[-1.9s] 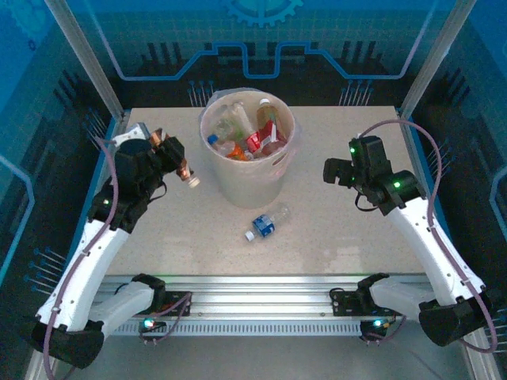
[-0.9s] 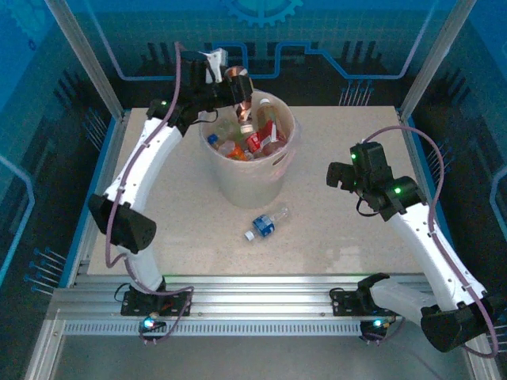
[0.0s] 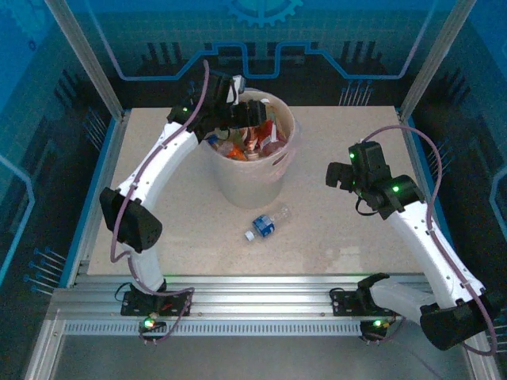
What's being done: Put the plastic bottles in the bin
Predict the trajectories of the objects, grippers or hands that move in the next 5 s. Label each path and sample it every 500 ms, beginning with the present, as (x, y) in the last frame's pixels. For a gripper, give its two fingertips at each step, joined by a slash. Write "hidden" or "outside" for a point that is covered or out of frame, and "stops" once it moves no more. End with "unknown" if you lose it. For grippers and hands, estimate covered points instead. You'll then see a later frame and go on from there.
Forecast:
left gripper: (230, 116)/(262, 113) (222, 107)/(257, 104) (212, 120)/(246, 117) (220, 133)/(254, 136) (228, 145)/(262, 156) (244, 174)/(275, 190) (261, 208)/(287, 227) (262, 210)/(286, 231) (263, 213)/(283, 233) (264, 216)/(279, 232) (268, 216)/(282, 231)
right gripper: (332, 168)/(365, 173) (331, 169)/(364, 174) (330, 169)/(364, 174) (332, 170)/(366, 175) (333, 171)/(367, 177) (343, 172)/(376, 179) (356, 172)/(388, 182) stops

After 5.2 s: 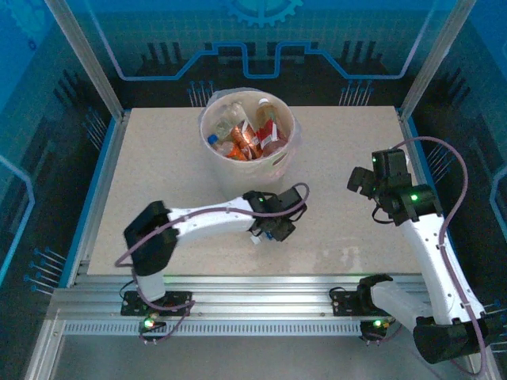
clear bottle with blue label: (274, 223) (276, 171) (256, 149) (236, 127) (220, 111) (220, 119) (221, 120) (222, 118) (222, 118) stops
left gripper: (269, 215)/(284, 230) (269, 162)/(288, 177) (248, 140)/(268, 151) (227, 118)/(249, 125) (212, 102)/(234, 105) (206, 108)/(239, 110) (203, 90)/(238, 93) (200, 90)/(235, 93) (198, 92)/(233, 94) (194, 102)/(229, 103) (168, 132)/(203, 128)

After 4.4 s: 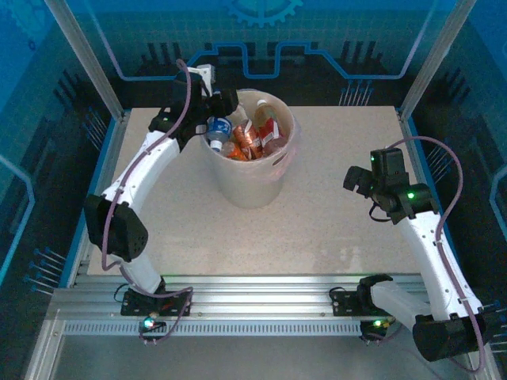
left gripper: (199, 96)/(234, 97) (173, 126)/(208, 123) (147, 155)/(183, 149) (134, 186)/(170, 178) (141, 198)/(176, 190) (143, 198)/(178, 192) (148, 190)/(182, 186) (154, 182)/(188, 180) (158, 177)/(193, 176) stops
right gripper: (353, 170)/(384, 180) (350, 174)/(383, 181) (348, 177)/(382, 182) (344, 185)/(378, 187) (338, 195)/(372, 193) (331, 195)/(365, 191) (325, 185)/(359, 181) (323, 180)/(357, 177) stops

